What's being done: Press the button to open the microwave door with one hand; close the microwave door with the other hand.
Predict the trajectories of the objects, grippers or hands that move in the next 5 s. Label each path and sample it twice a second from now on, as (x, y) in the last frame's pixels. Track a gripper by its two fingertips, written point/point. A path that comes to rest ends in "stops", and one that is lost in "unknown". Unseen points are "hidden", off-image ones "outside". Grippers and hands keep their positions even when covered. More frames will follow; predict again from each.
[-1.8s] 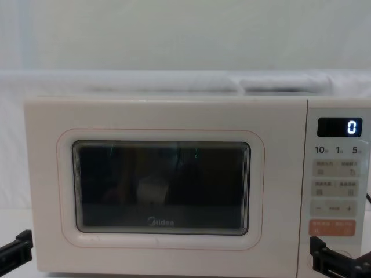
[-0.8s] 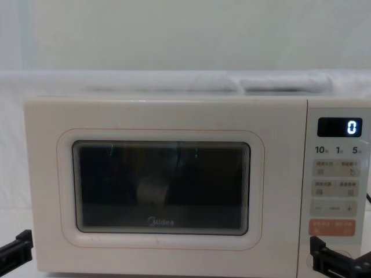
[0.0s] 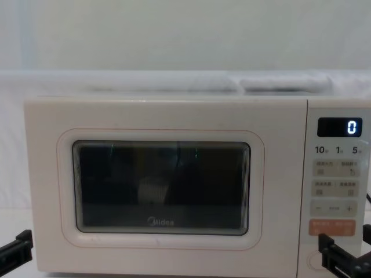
right gripper: (322, 241)/(366, 232) (339, 239)/(355, 236) (344, 240)/(354, 238) (347, 248)/(352, 247) (339, 265)/(345, 264) (329, 270)/(335, 269) (326, 263)/(331, 263) (327, 261)/(332, 260) (329, 262)/(334, 261) (328, 261)/(333, 260) (325, 259)/(330, 258)

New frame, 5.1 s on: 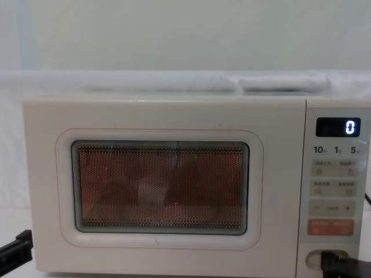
microwave door: (165, 186) (122, 192) (76, 196) (27, 195) (30, 195) stops
right gripper: (325, 258)/(330, 258) (327, 258)/(333, 257) (332, 257)/(338, 257) (341, 259)/(347, 258) (338, 262)/(344, 261) (336, 266)/(341, 265) (329, 269)/(342, 264) (317, 272)/(349, 260) (310, 275)/(357, 258) stops

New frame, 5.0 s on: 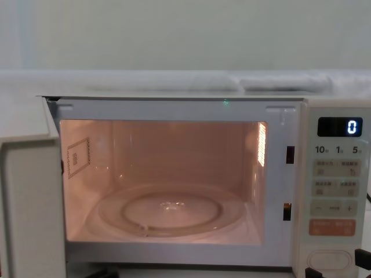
microwave door: (31, 195) (31, 195) (31, 195) (31, 195) (31, 195) (31, 195) (31, 195) (31, 195) (31, 195) (32, 195) (50, 196)

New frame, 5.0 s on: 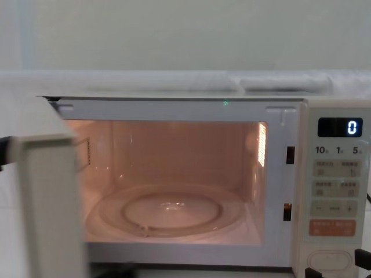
microwave door: (50, 196) (117, 197) (147, 195) (157, 193) (165, 192) (168, 190) stops
left gripper: (13, 150)/(8, 147) (77, 144)/(70, 140) (125, 159)/(119, 156) (137, 150)/(130, 147) (150, 139)/(143, 137) (159, 129)/(152, 126) (158, 124)/(152, 122) (159, 122)/(153, 120) (158, 124)/(151, 122) (159, 126)/(153, 124) (161, 127)/(155, 125)

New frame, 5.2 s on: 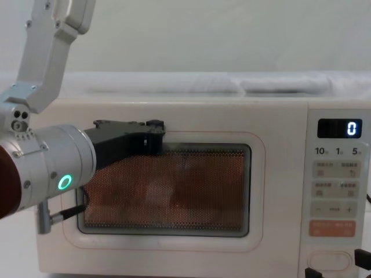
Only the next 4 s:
left gripper: (162, 128)/(155, 126) (154, 133)/(148, 131) (136, 131)/(126, 129) (101, 156)/(77, 152) (84, 187)/(44, 181) (71, 218)/(14, 211) (66, 230)/(3, 223) stops

